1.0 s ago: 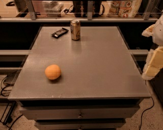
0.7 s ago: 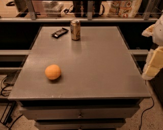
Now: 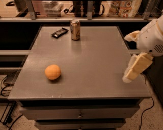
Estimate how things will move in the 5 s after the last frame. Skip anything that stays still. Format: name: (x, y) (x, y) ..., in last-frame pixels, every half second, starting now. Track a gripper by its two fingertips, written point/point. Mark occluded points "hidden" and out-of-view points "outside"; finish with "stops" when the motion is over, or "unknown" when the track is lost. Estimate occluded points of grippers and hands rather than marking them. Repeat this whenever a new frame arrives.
orange fruit: (53, 72) (53, 72) (53, 72) (53, 72) (53, 72) (53, 72) (53, 72) (53, 71) (53, 69) (55, 58) (56, 51)
cream padded gripper: (125, 80)/(125, 38) (112, 82)/(114, 40) (99, 83)/(102, 43) (88, 84)/(91, 46) (73, 86)/(76, 50) (61, 86)/(66, 52) (52, 85)/(57, 55) (46, 83)/(51, 59) (45, 77)/(49, 62) (48, 65)/(51, 52) (48, 57)/(51, 45)

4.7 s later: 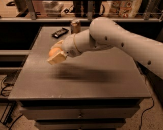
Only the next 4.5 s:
orange fruit: (56, 54) (55, 49) (55, 44) (55, 40) (58, 38) (61, 37) (64, 37) (66, 37) stops
gold soda can: (75, 30) (75, 30) (75, 30) (75, 30) (75, 30) (76, 30) (76, 29) (76, 29) (78, 28) (79, 28)
cream padded gripper: (49, 61)/(51, 48) (48, 55)/(51, 43) (47, 49)/(51, 38) (48, 44)/(52, 34) (51, 42)/(55, 33) (54, 41)/(58, 33) (57, 40)/(61, 32) (58, 40)/(63, 32) (57, 41)/(65, 30) (56, 42)/(66, 29)

